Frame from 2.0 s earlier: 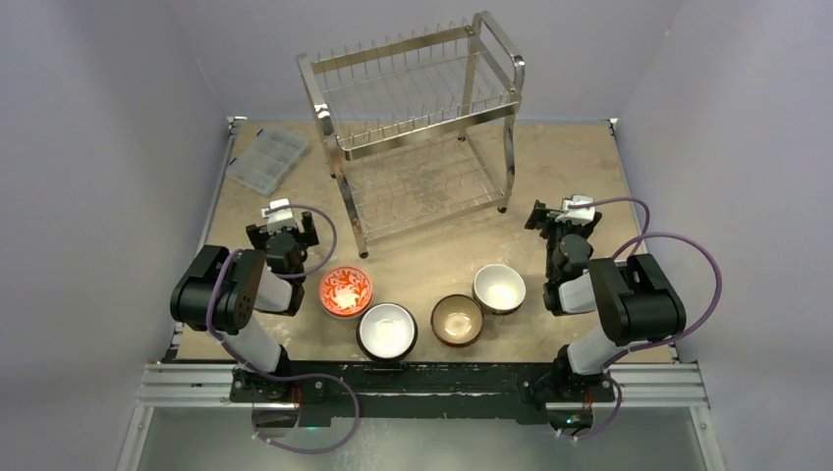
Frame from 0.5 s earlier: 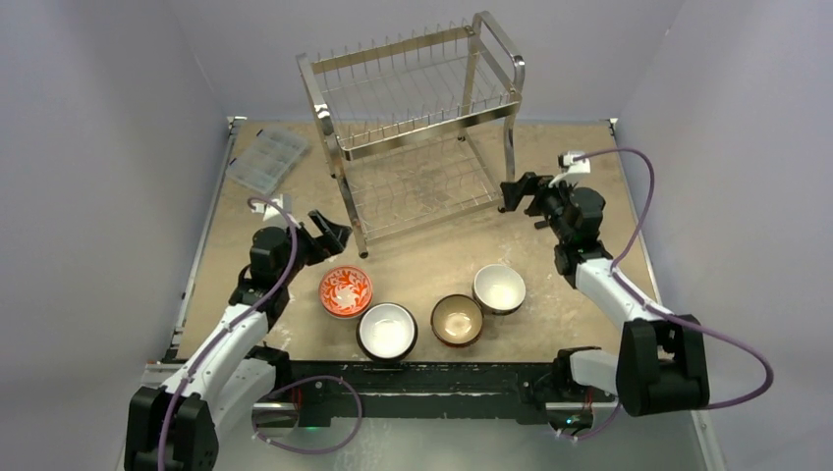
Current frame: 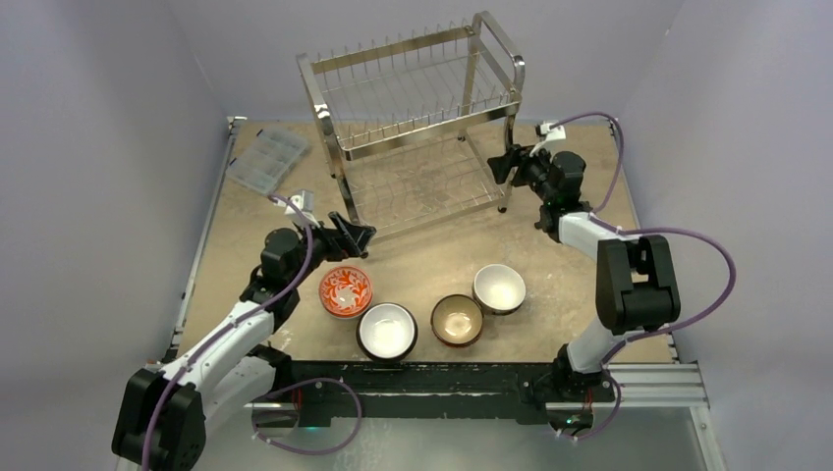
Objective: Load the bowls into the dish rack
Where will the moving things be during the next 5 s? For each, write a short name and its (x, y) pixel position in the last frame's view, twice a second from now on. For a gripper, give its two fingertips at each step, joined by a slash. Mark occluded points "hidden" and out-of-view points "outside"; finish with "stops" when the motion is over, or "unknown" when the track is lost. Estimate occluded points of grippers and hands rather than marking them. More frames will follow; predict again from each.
metal two-tier dish rack: (413, 134) (406, 135) (421, 138) (442, 141) (441, 134) stops
robot's left gripper: (348, 231)/(373, 229) (352, 230)/(370, 228) (359, 220)/(370, 219) (368, 203)/(384, 202) (339, 216)/(372, 214) (329, 232)/(364, 227) (318, 236)/(353, 229) (298, 272)/(332, 254) (305, 263)/(339, 247) (294, 265)/(327, 246) (290, 268)/(321, 248)
robot's right gripper: (489, 159)/(512, 155) (490, 162)/(497, 160) (497, 193)/(504, 191) (513, 204)/(521, 204) (506, 185)/(513, 185) (505, 186)/(522, 185) (514, 165)/(532, 168) (498, 202)/(522, 196) (461, 247)/(477, 234) (386, 263)/(400, 248) (347, 270)/(358, 260)

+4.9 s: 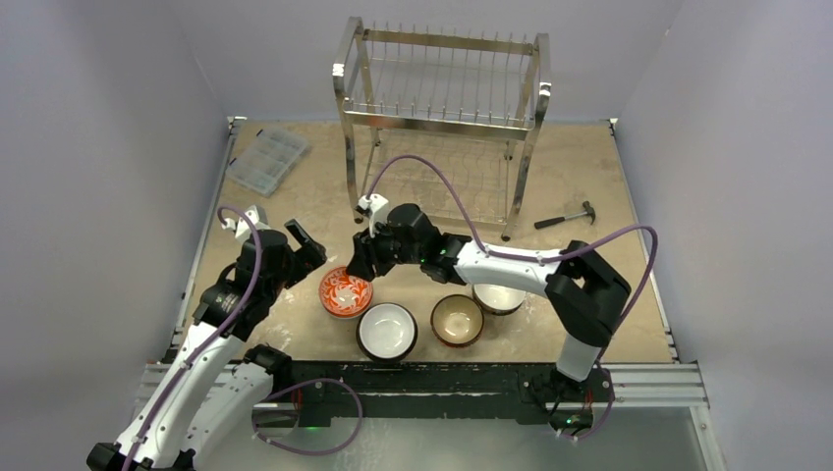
orange and white patterned bowl: (345, 290) (344, 293) (344, 293) (345, 291) (354, 281) (407, 256) (420, 251) (417, 251) (413, 245) (413, 242) (411, 249)
robot's left gripper: (290, 268)/(321, 248) (291, 269)/(322, 248) (292, 269)/(323, 249) (291, 270)/(322, 250) (295, 267)/(329, 248) (337, 249)/(364, 241) (380, 248)/(400, 246) (397, 254)/(415, 254) (394, 251)/(412, 249) (398, 249)/(409, 247) (397, 258)/(410, 254)
robot's right gripper: (347, 270)/(358, 260) (348, 276)/(354, 270) (352, 278)/(358, 273) (359, 272)/(360, 271) (368, 260)/(369, 260) (423, 239)/(423, 239) (433, 236)/(434, 235) (426, 236)/(427, 235) (425, 228)/(425, 228) (425, 224)/(425, 224) (421, 227)/(434, 218)

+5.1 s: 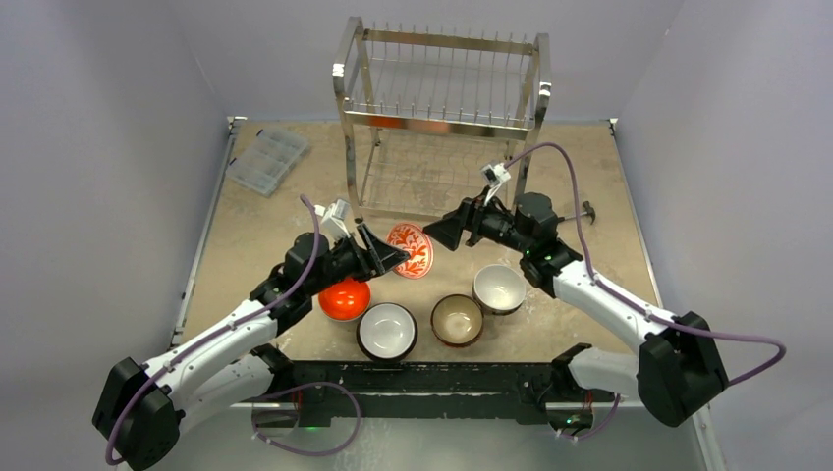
metal two-tier dish rack: (441, 129) (441, 129) (441, 129) (439, 130) (430, 134) (422, 140) (421, 142) stops
orange and white patterned bowl: (410, 251) (402, 254) (397, 255) (398, 256) (394, 252) (394, 251) (402, 234) (419, 223) (439, 214) (450, 203) (456, 199)
robot's left gripper: (394, 259)/(408, 254) (382, 264)/(398, 257) (379, 264)/(395, 258) (381, 265)/(397, 260) (377, 260)/(394, 256) (377, 258)/(396, 256) (382, 237)/(401, 240) (404, 230)/(422, 236) (424, 212)/(441, 219) (433, 201)/(450, 208) (444, 191)/(461, 198)
robot's right gripper: (425, 227)/(443, 216) (490, 201)/(522, 204) (497, 198)/(526, 201) (508, 192)/(518, 192) (496, 211)/(498, 210) (477, 227)/(486, 223) (468, 228)/(476, 224) (463, 236)/(470, 231) (466, 235)/(484, 221) (470, 238)/(492, 220) (470, 243)/(494, 225)

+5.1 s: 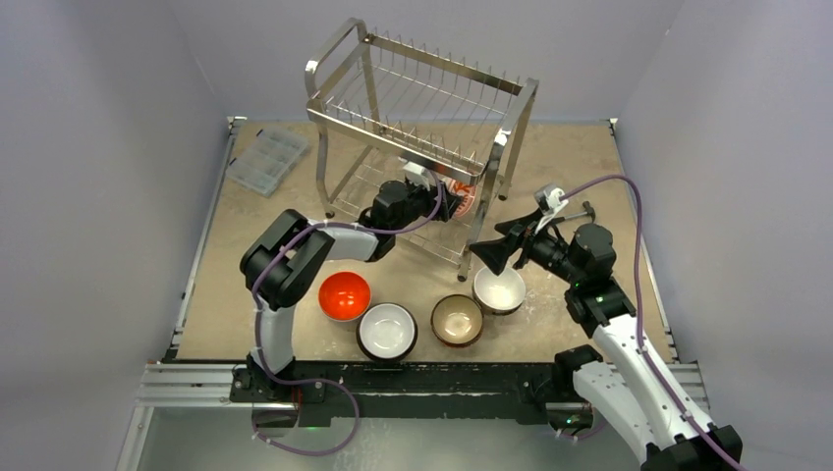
orange and white patterned bowl: (457, 198) (464, 201) (463, 206) (437, 210) (424, 233) (451, 271) (462, 274) (467, 279) (468, 283) (470, 283) (462, 274)
robot's left gripper: (445, 190)/(462, 198) (459, 185)/(461, 186) (451, 191)/(453, 191) (417, 199)/(419, 199) (407, 220)/(409, 221) (436, 253)/(438, 254) (447, 250)/(449, 251) (423, 240)/(458, 251) (437, 267)/(462, 282) (458, 282)/(473, 292) (454, 280)/(469, 288)
robot's right gripper: (471, 244)/(494, 226) (471, 246)/(494, 228) (471, 247)/(495, 229) (471, 245)/(495, 228) (468, 256)/(487, 242) (463, 273)/(476, 266) (467, 272)/(470, 272) (469, 272)/(470, 271) (466, 274)/(467, 273) (469, 271)/(469, 270) (464, 277)/(472, 265)

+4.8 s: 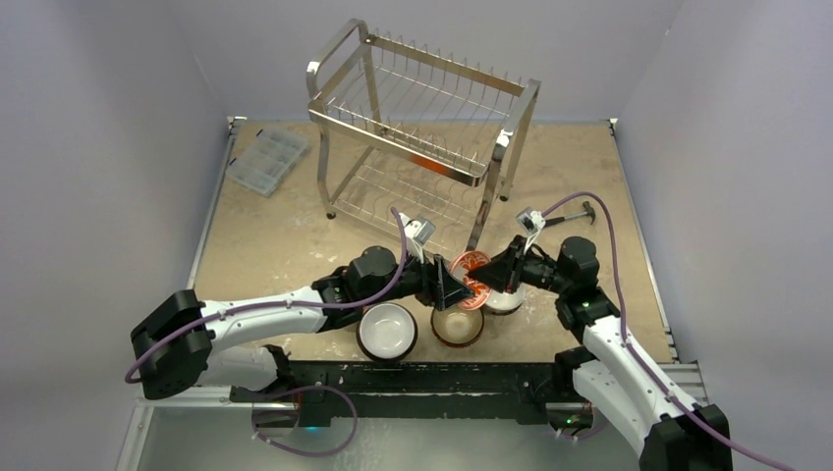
orange and white patterned bowl: (471, 281) (448, 263) (427, 244) (428, 231) (443, 211) (453, 199) (464, 191) (469, 190) (467, 194) stops
robot's left gripper: (458, 282)/(474, 291) (438, 277)/(453, 282) (415, 249)/(433, 254) (415, 237)/(435, 245) (435, 212)/(455, 221) (444, 193)/(465, 202) (454, 184)/(474, 196) (460, 180)/(478, 192) (458, 183)/(475, 194) (443, 176)/(471, 191) (413, 204)/(441, 212)
robot's right gripper: (468, 272)/(471, 269) (463, 278)/(474, 261) (464, 278)/(478, 258) (466, 278)/(481, 258) (469, 280)/(486, 260) (480, 268)/(502, 248) (485, 265)/(509, 246) (485, 265)/(510, 247) (485, 265)/(510, 247) (484, 262)/(508, 245) (470, 240)/(493, 227)

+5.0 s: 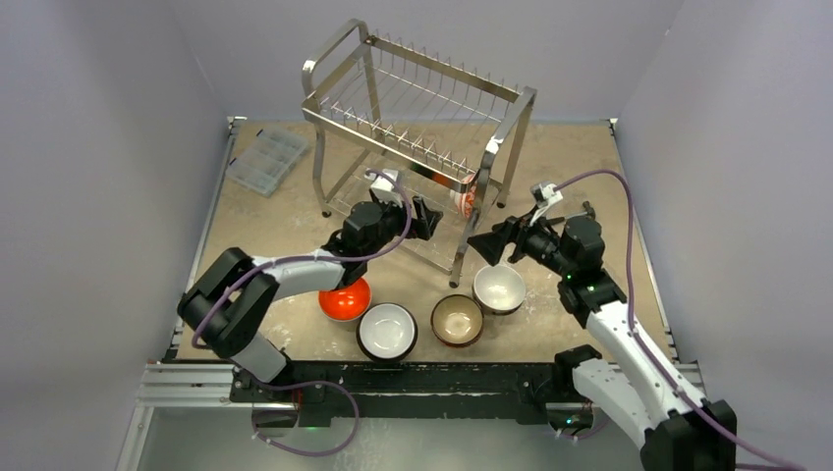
orange and white patterned bowl: (465, 196) (467, 193) (475, 176) stops
robot's left gripper: (412, 204)/(440, 212) (390, 229)/(418, 233) (366, 252)/(395, 252) (356, 270)/(385, 269) (352, 270)/(381, 267) (365, 266)/(396, 263) (367, 255)/(397, 249) (339, 259)/(371, 248) (343, 260)/(373, 248) stops
robot's right gripper: (469, 238)/(491, 226) (467, 217)/(481, 213) (480, 181)/(504, 181) (483, 199)/(515, 192) (463, 267)/(480, 252) (423, 302)/(437, 284) (396, 314)/(410, 295) (381, 305)/(396, 288) (386, 305)/(397, 291) (393, 314)/(399, 304) (395, 308)/(396, 307)

